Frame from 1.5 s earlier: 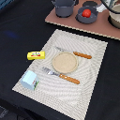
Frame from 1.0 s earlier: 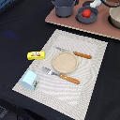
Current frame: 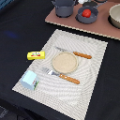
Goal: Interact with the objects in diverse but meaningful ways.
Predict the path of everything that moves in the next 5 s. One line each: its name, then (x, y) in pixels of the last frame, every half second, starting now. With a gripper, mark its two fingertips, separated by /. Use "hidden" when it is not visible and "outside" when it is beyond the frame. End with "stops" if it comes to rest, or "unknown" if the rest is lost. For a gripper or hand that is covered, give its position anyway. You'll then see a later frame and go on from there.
gripper: outside outside outside outside outside outside outside outside outside outside (70, 2)/outside

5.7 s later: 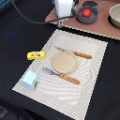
yellow butter box: (36, 55) (36, 55) (36, 55) (36, 55) (36, 55) (36, 55) (36, 56) (37, 56) (37, 56) (51, 40) (63, 31)
gripper: (60, 23)/(57, 13) (52, 37)/(52, 25) (43, 50)/(46, 38) (40, 54)/(43, 41) (38, 56)/(41, 43) (35, 58)/(39, 46) (33, 60)/(37, 48) (32, 59)/(34, 52) (33, 57)/(35, 52) (47, 40)/(47, 36) (60, 31)/(60, 26)

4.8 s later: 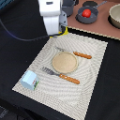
yellow butter box: (58, 32) (69, 30) (75, 33) (78, 38) (76, 41) stops
gripper: (55, 33)/(55, 29) (66, 31)/(65, 26) (74, 33)/(73, 29) (77, 38)/(76, 33) (73, 44)/(72, 37) (74, 44)/(74, 33) (74, 37)/(76, 27) (72, 34)/(77, 24) (69, 36)/(74, 25) (62, 43)/(69, 32) (53, 51)/(63, 41)

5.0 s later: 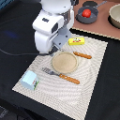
gripper: (53, 51)/(63, 41) (46, 55)/(59, 45) (40, 59)/(54, 49) (28, 68)/(45, 57) (24, 71)/(40, 58) (25, 73)/(37, 58) (23, 77)/(33, 61) (21, 80)/(32, 64) (22, 82)/(32, 66) (22, 83)/(33, 67) (21, 85)/(30, 72)

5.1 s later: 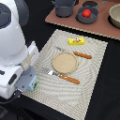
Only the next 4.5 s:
light blue milk carton: (29, 81) (37, 78) (44, 75) (52, 73) (58, 75) (59, 77) (57, 82) (57, 85) stops
gripper: (21, 85)/(29, 73) (22, 84)/(29, 74) (34, 80)/(40, 69) (43, 75)/(50, 64) (50, 76)/(58, 65) (52, 78)/(60, 68) (48, 82)/(56, 72) (43, 86)/(57, 72) (48, 83)/(62, 67) (51, 70)/(66, 53)

